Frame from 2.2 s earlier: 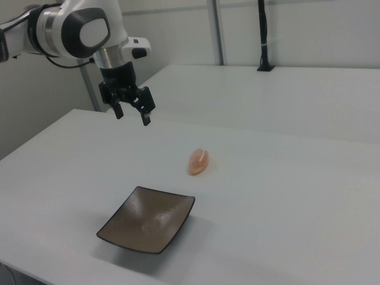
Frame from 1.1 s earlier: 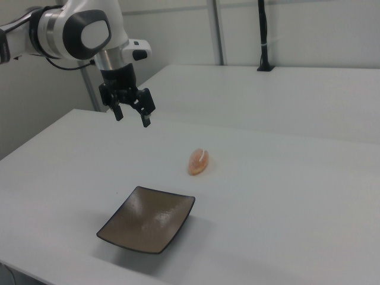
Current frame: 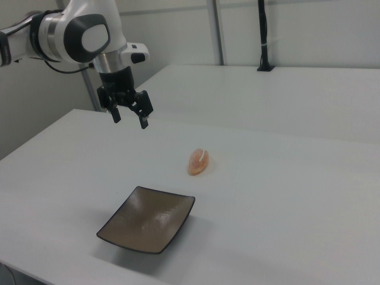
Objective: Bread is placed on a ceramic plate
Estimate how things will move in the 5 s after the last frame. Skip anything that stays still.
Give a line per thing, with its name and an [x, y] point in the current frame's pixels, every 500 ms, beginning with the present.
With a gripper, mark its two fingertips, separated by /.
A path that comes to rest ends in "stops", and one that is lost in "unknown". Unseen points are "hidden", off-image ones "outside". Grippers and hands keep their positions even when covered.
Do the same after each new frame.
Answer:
bread roll: [198, 162] [198, 162] [198, 162] [198, 162] [198, 162] [198, 162] [198, 162] [198, 162] [198, 161] [196, 150] [186, 138]
gripper: [145, 127]/[119, 122] [145, 131]/[120, 126] [156, 127]/[132, 122] [177, 115]/[154, 110] [192, 123]/[169, 119] [201, 137]/[179, 134] [206, 149]/[184, 147] [210, 159]/[188, 158] [209, 162]/[192, 162] [204, 161]/[199, 160] [196, 139]/[190, 138]

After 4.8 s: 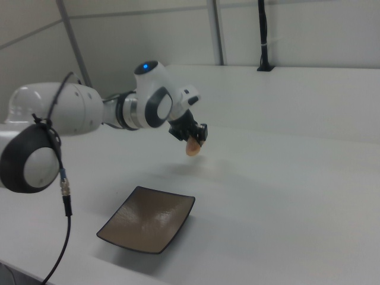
bread roll: [195, 143] [174, 131] [152, 129] [137, 155] [141, 181] [144, 203] [147, 212] [150, 217] [151, 219] stops
gripper: [202, 146]/[196, 146] [184, 127]/[177, 127] [158, 132]/[151, 132] [143, 164]/[136, 164] [143, 189]/[136, 188] [152, 210]/[144, 210] [157, 221]/[149, 220] [160, 222]/[144, 221] [165, 220]/[138, 218] [167, 186]/[141, 184] [149, 130]/[124, 128]

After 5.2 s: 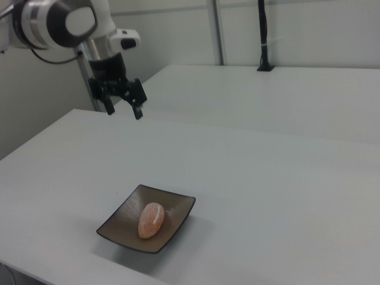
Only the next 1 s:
gripper: [139, 118]/[114, 114] [136, 110]/[110, 104] [141, 107]/[115, 102]

